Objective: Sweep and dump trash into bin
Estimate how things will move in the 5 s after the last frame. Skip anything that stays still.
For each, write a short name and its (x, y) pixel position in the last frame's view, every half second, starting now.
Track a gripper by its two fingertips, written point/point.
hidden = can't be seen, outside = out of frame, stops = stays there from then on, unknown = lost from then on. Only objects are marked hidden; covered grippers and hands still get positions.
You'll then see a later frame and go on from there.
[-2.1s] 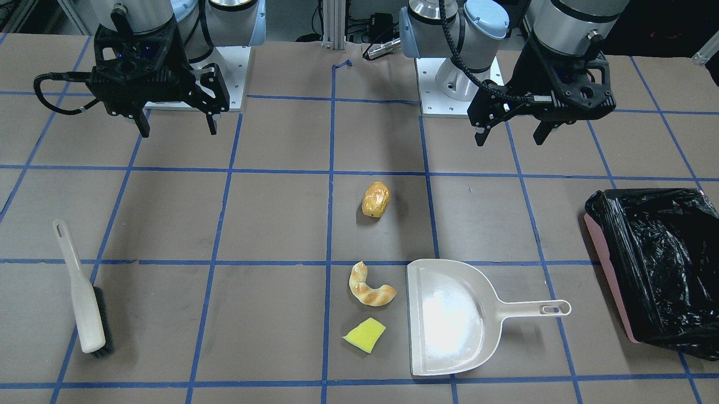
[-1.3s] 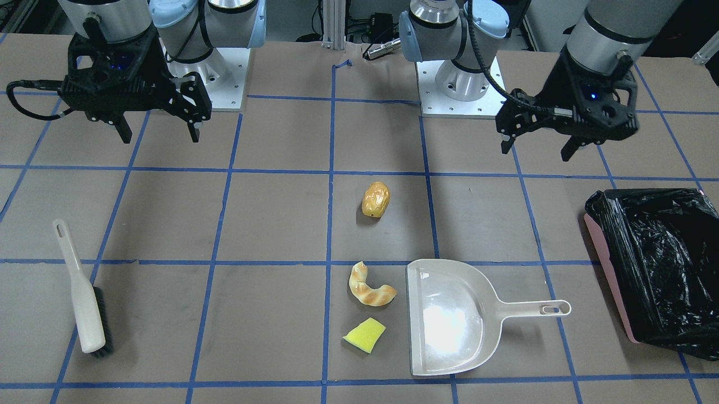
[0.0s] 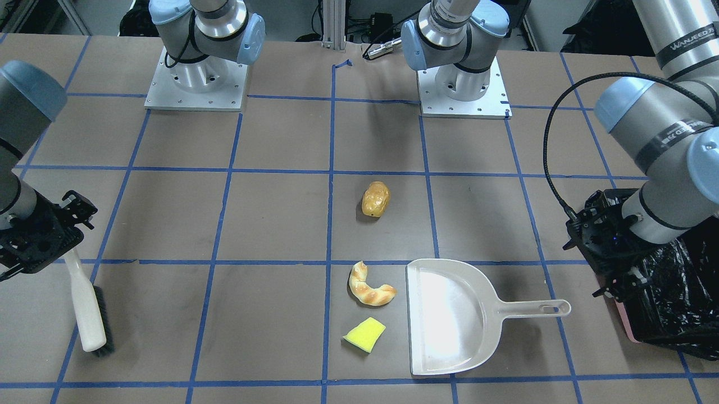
white hand brush: (84, 295) (84, 295) (84, 295) (90, 291) (97, 286) (104, 281) (198, 277) (295, 274) (350, 277) (385, 279) (405, 274)
curved croissant: (368, 288) (368, 288) (368, 288) (368, 288) (368, 288) (368, 288) (368, 288) (368, 288) (383, 293) (407, 299) (426, 303)
yellow and green sponge: (364, 334) (364, 334) (364, 334) (364, 334) (364, 334) (364, 334) (364, 334) (364, 334) (379, 334) (396, 336) (408, 334)
robot's left gripper: (593, 293)/(565, 251) (559, 324)/(540, 281) (541, 340)/(527, 297) (533, 335)/(523, 300) (528, 321)/(523, 305) (525, 308)/(521, 292) stops
robot's right gripper: (91, 226)/(45, 257) (93, 230)/(54, 258) (91, 230)/(55, 256) (78, 239)/(58, 252) (71, 242)/(58, 249) (97, 223)/(83, 227) (201, 201)/(188, 202) (305, 218)/(293, 217) (356, 228)/(345, 227) (400, 233)/(389, 232) (439, 226)/(427, 225)

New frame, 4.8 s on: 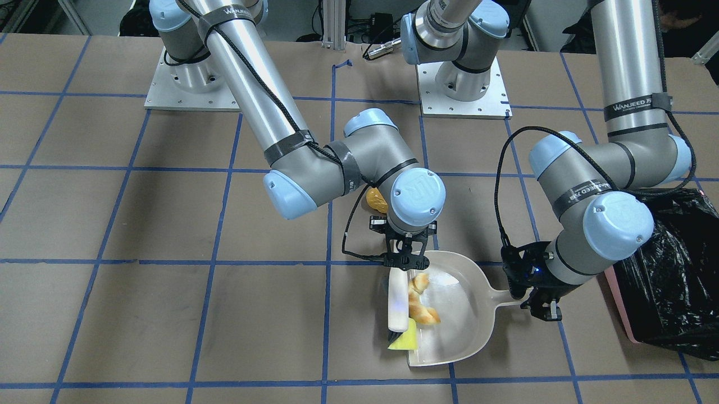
white hand brush: (400, 278) (410, 269) (420, 261) (432, 251) (451, 236) (453, 215) (453, 199) (449, 193) (446, 187) (450, 198) (457, 217)
curved croissant: (420, 302) (431, 304) (442, 306) stops
yellow and green sponge: (404, 337) (411, 331) (418, 325) (426, 318) (437, 307) (432, 289) (430, 276) (431, 269) (433, 262) (440, 267) (447, 277)
robot's right gripper: (423, 229)/(412, 228) (442, 221)/(430, 220) (430, 199)/(417, 198) (443, 190)/(430, 190) (464, 176)/(451, 175) (478, 156)/(465, 155) (470, 132)/(458, 130) (474, 109)/(462, 108) (469, 115)/(457, 114) (463, 141)/(450, 140) (473, 158)/(461, 157)

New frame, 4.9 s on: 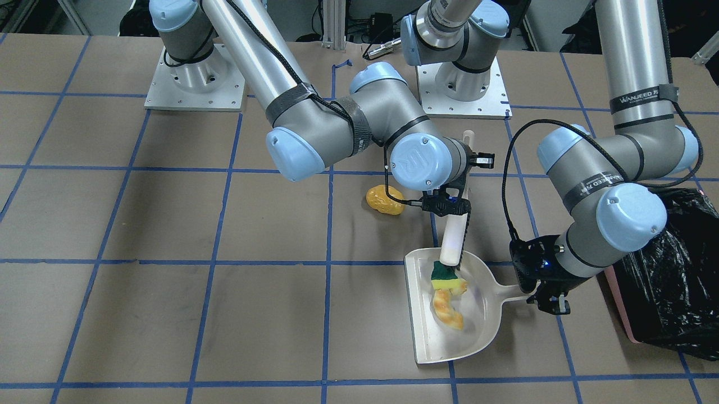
white hand brush: (456, 217) (461, 217) (466, 217) (463, 222) (460, 228) (445, 226) (407, 207) (349, 173) (344, 163) (358, 166) (373, 177)
white dustpan: (463, 303) (463, 303) (463, 303) (464, 303) (465, 303) (464, 302) (462, 284) (459, 244) (457, 225) (455, 218) (456, 218)
curved croissant: (447, 305) (447, 305) (447, 305) (448, 305) (449, 305) (449, 304) (449, 286) (447, 247) (444, 229) (442, 221) (443, 222)
yellow and green sponge: (447, 277) (448, 277) (448, 278) (452, 286) (456, 295) (457, 297) (455, 280) (453, 241) (450, 223) (448, 215) (450, 216)
robot's left gripper: (526, 301)/(522, 286) (526, 301)/(522, 286) (526, 301)/(522, 286) (527, 301)/(523, 286) (528, 301)/(524, 285) (527, 299)/(523, 284) (525, 281)/(522, 267) (520, 245)/(518, 231) (515, 221)/(513, 208) stops
robot's right gripper: (473, 157)/(461, 156) (479, 153)/(467, 151) (483, 159)/(470, 159) (477, 172)/(464, 173) (464, 175)/(451, 176) (442, 162)/(429, 163) (378, 140)/(365, 140) (350, 115)/(339, 113) (364, 111)/(354, 108) (376, 121)/(366, 118) (390, 135)/(380, 132)

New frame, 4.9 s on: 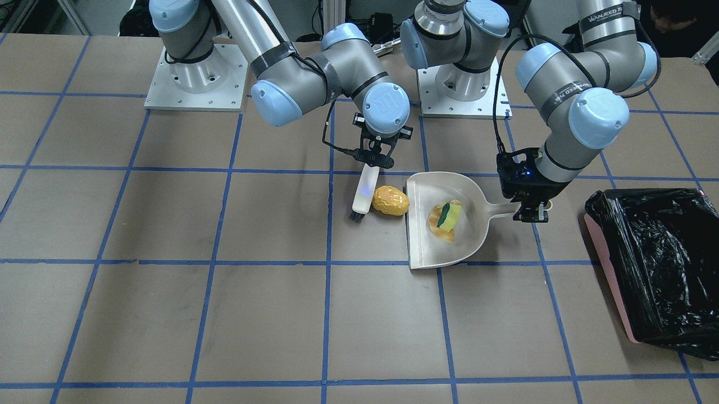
white hand brush: (368, 175) (387, 183) (406, 191) (411, 194) (404, 193) (374, 185) (358, 211) (369, 228) (395, 228) (410, 228) (423, 228)
white dustpan: (455, 218) (462, 221) (469, 223) (469, 223) (467, 223) (464, 223) (461, 226) (461, 228) stops
yellow-brown potato: (390, 201) (393, 230) (396, 257) (385, 254) (377, 253) (376, 254) (378, 255) (393, 255) (417, 255) (432, 255) (446, 256)
curved croissant: (442, 221) (448, 224) (454, 227) (454, 227) (453, 227) (450, 227) (449, 229) (448, 230) (448, 230) (453, 230) (458, 230)
yellow and green sponge: (448, 215) (455, 219) (462, 223) (462, 223) (461, 223) (457, 223) (456, 226) (456, 228) (456, 228) (459, 226) (462, 224)
robot's left gripper: (513, 219)/(511, 206) (516, 221)/(514, 208) (529, 222)/(526, 209) (530, 222)/(527, 209) (527, 221)/(524, 208) (523, 222)/(520, 209) stops
robot's right gripper: (387, 133)/(378, 130) (403, 145)/(393, 143) (423, 153)/(413, 152) (433, 156)/(422, 155) (421, 137)/(411, 135) (379, 142)/(369, 139) (345, 171)/(335, 169) (371, 187)/(361, 186) (408, 178)/(398, 177) (437, 180)/(427, 179) (434, 179)/(423, 178)

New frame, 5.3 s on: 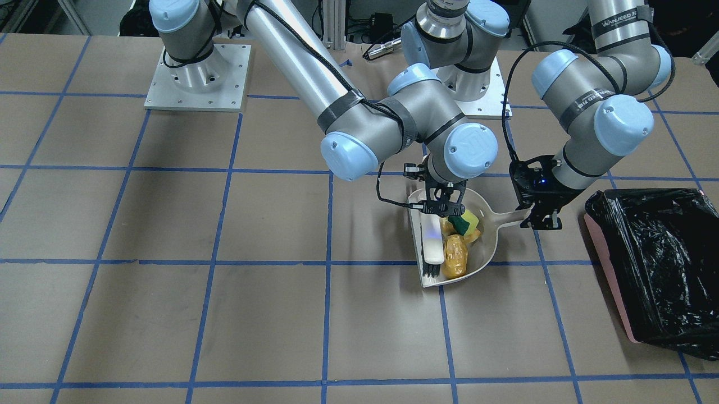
white hand brush: (431, 228) (325, 239) (218, 250) (133, 261) (91, 270) (84, 278) (85, 282) stops
white dustpan: (461, 233) (508, 235) (555, 236) (622, 232) (690, 220) (718, 209) (718, 207) (718, 205) (669, 221) (600, 244) (532, 267)
yellow-brown potato: (455, 256) (511, 258) (568, 260) (643, 252) (704, 240) hidden hidden (652, 286) stops
curved croissant: (461, 230) (499, 227) (538, 224) (600, 217) (669, 207) (695, 206) (678, 234) (661, 263) (656, 270) stops
yellow and green sponge: (464, 222) (512, 220) (560, 217) (627, 209) (694, 196) (718, 187) hidden hidden hidden hidden hidden
robot's left gripper: (519, 227)/(515, 214) (530, 229)/(524, 216) (584, 223)/(575, 210) (672, 195)/(659, 183) outside outside outside outside outside outside (621, 245)/(611, 227)
robot's right gripper: (423, 179)/(412, 177) (361, 184)/(349, 181) (260, 191)/(247, 188) (166, 206)/(152, 203) (113, 214)/(100, 213) (99, 227)/(85, 228) (104, 231)/(91, 231) (107, 242)/(77, 241) (98, 244)/(47, 241) (107, 204)/(46, 202) (175, 136)/(112, 138)

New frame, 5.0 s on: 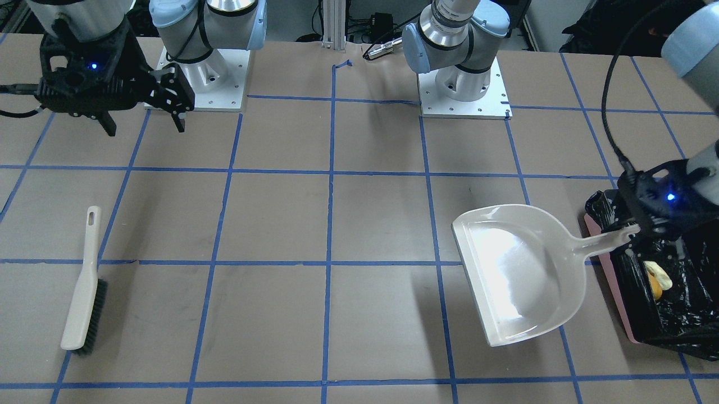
white dustpan: (528, 268) (489, 296) (461, 316) stops
robot's left gripper: (616, 250)/(607, 232) (552, 311)/(547, 293) (527, 320)/(525, 303) (523, 330)/(521, 314) (522, 330)/(519, 307) (524, 319)/(511, 272) (496, 266)/(468, 222) (504, 196)/(460, 159) (516, 143)/(461, 119) (530, 120)/(472, 108) (527, 118)/(471, 112)
robot's right gripper: (178, 132)/(115, 135) (198, 104)/(137, 109) (199, 104)/(138, 109) (199, 104)/(139, 109) (197, 104)/(136, 109) (180, 116)/(115, 118) (178, 119)/(113, 122) stops

